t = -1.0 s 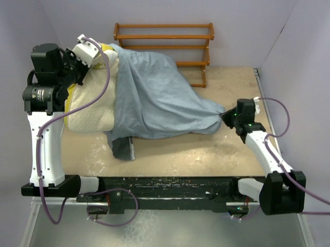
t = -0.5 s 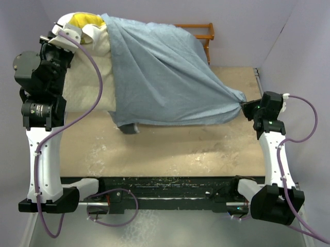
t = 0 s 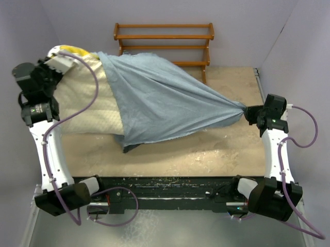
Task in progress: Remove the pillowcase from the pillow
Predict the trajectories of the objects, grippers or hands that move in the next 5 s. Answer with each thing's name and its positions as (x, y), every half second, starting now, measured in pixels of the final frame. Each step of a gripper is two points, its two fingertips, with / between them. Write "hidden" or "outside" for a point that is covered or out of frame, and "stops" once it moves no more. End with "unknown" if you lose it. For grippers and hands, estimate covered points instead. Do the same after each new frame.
cream pillow with yellow edge: (107, 93) (68, 95) (63, 79) (56, 73) (54, 67) (141, 71) (155, 113) (154, 115) (152, 115) stops
blue-grey pillowcase: (160, 100) (167, 108) (173, 103) (180, 112) (185, 120) (181, 126) (183, 125) stops
robot's left gripper: (43, 65)/(45, 66) outside outside outside (9, 38)/(12, 38) (105, 48)/(106, 49) (118, 99)/(128, 101) (88, 95)/(106, 98) (101, 126)/(117, 129) (101, 126)/(118, 131) (97, 130)/(114, 133)
robot's right gripper: (246, 110)/(246, 110) (248, 125)/(248, 125) (255, 119)/(255, 119) (266, 111)/(266, 111) (272, 104)/(272, 104) (207, 91)/(207, 91) (214, 83)/(224, 91) (224, 93)/(241, 103) (244, 117)/(261, 129) (249, 126)/(266, 137) (236, 127)/(255, 134)

